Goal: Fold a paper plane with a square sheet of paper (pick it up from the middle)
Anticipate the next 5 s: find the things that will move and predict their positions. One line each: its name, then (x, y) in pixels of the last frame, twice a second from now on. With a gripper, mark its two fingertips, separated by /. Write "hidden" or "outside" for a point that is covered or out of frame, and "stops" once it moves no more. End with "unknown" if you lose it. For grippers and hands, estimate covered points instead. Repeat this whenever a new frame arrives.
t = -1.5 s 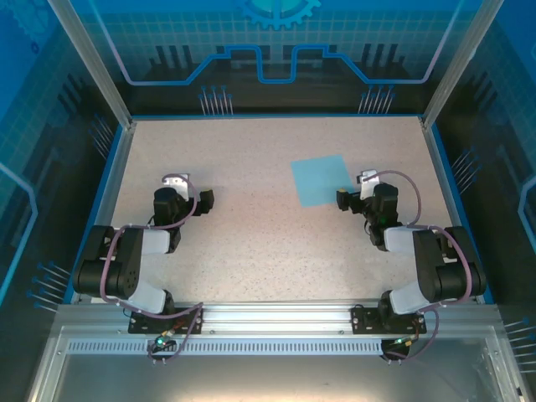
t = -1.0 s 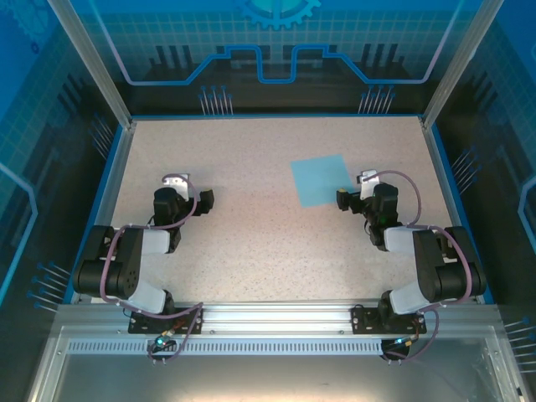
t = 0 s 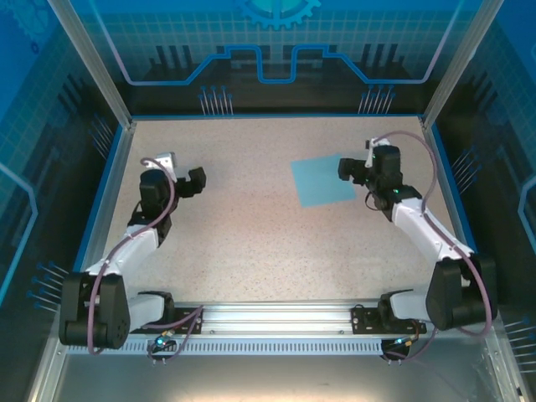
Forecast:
light blue paper sheet: (322, 180) (322, 183) (322, 185) (316, 214) (316, 214) (316, 214) (316, 214) (316, 214) (317, 214) (312, 213) (295, 212)
robot's left gripper: (170, 173)/(198, 169) (176, 185)/(200, 173) (179, 188)/(203, 176) (181, 191)/(205, 178) (183, 192)/(206, 179) (184, 192)/(206, 179) (184, 193)/(206, 179) (184, 194)/(206, 181) (185, 196)/(207, 181) (185, 196)/(207, 182) (195, 198)/(214, 184)
robot's right gripper: (345, 163)/(375, 166) (301, 175)/(327, 178) (295, 192)/(321, 196) (286, 227)/(314, 229) (300, 206)/(328, 207) (300, 210)/(327, 211) (301, 211)/(322, 212) (301, 210)/(323, 211) (301, 212)/(326, 213) (303, 212)/(323, 213) (279, 204)/(284, 205)

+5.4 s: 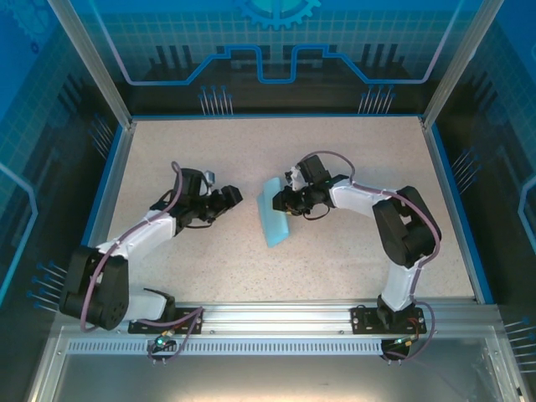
light blue paper sheet: (273, 212) (277, 220) stops
robot's left gripper: (226, 209)/(241, 198) (246, 216)/(260, 208) (246, 214)/(257, 207) (244, 214)/(255, 206) (247, 211)/(254, 207) (264, 206)/(264, 206) (265, 210)/(265, 210) (265, 212)/(265, 212) (265, 212)/(265, 212) (265, 212)/(265, 212) (261, 203)/(265, 201)
robot's right gripper: (273, 208)/(277, 210) (279, 220)/(285, 221) (276, 222)/(285, 221) (273, 224)/(285, 221) (273, 225)/(286, 221) (273, 225)/(285, 221) (273, 225)/(285, 221) (274, 221)/(287, 219) stops

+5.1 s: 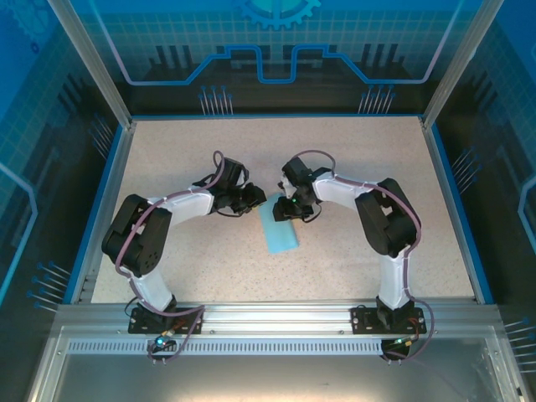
robot's left gripper: (261, 203)/(264, 201) (259, 204)/(263, 202) (259, 204)/(262, 202) (260, 205)/(262, 204) (261, 210)/(263, 209) (263, 215)/(264, 214) stops
robot's right gripper: (278, 220)/(289, 219) (276, 220)/(290, 219) (275, 221)/(290, 219) (275, 221)/(290, 219) (275, 221)/(291, 219) (276, 221)/(291, 219) (275, 222)/(291, 220) (276, 223)/(291, 220) (276, 223)/(291, 220) (274, 221)/(290, 219) (270, 210)/(278, 209)

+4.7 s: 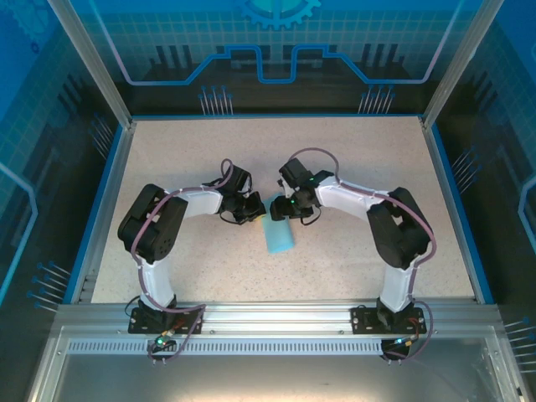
robot's right gripper: (276, 217)/(291, 215) (274, 214)/(278, 214) (282, 220)/(286, 220) (286, 230)/(289, 231) (292, 240)/(294, 240) (294, 248)/(295, 248) (282, 215)/(284, 215) (279, 211)/(281, 211) (279, 202)/(281, 202) stops

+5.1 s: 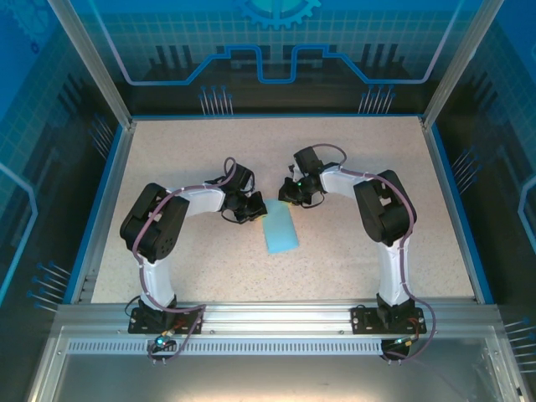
robot's left gripper: (264, 216)/(264, 216) (264, 216)/(264, 216) (264, 215)/(265, 215) (281, 197)/(283, 196) (286, 200)/(286, 200) (283, 202)/(283, 202) (283, 202)/(283, 202) (285, 199)/(285, 199) (287, 199)/(289, 198) (273, 195)/(283, 192) (284, 201)/(288, 200)
robot's right gripper: (280, 200)/(282, 201) (284, 213)/(286, 214) (287, 222)/(288, 223) (286, 222)/(287, 223) (286, 222)/(287, 223) (284, 223)/(286, 224) (291, 240)/(293, 240) (293, 250)/(295, 251) stops

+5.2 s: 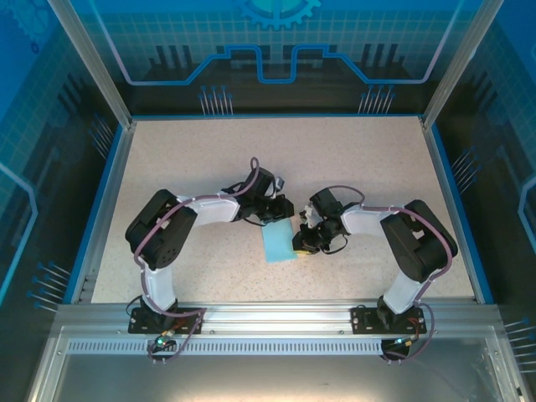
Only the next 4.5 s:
robot's left gripper: (291, 215)/(293, 214) (289, 223)/(290, 222) (286, 204)/(287, 204) (287, 201)/(291, 200) (294, 215)/(295, 215) (290, 218)/(290, 218) (287, 207)/(287, 207) stops
robot's right gripper: (293, 251)/(295, 252) (293, 251)/(295, 252) (294, 252)/(295, 253) (294, 252)/(295, 253) (294, 252)/(295, 253) (294, 253)/(295, 253) (295, 253)/(296, 253) (297, 250)/(298, 250) (286, 232)/(288, 232) (295, 257)/(297, 257)

